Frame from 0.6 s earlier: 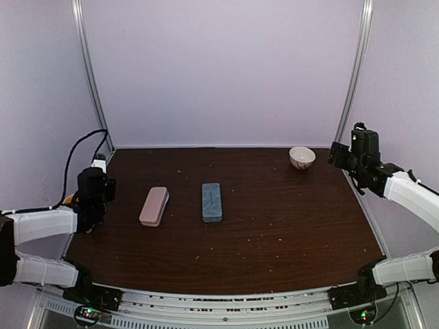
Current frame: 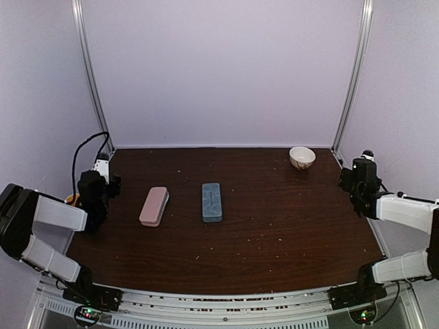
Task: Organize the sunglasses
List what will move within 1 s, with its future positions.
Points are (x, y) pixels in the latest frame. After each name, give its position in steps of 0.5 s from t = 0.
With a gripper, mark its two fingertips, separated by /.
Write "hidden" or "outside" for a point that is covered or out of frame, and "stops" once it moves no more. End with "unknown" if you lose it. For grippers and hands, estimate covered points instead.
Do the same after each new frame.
robot's right gripper: (347, 172)/(371, 181) (341, 173)/(365, 178) (330, 175)/(354, 177)

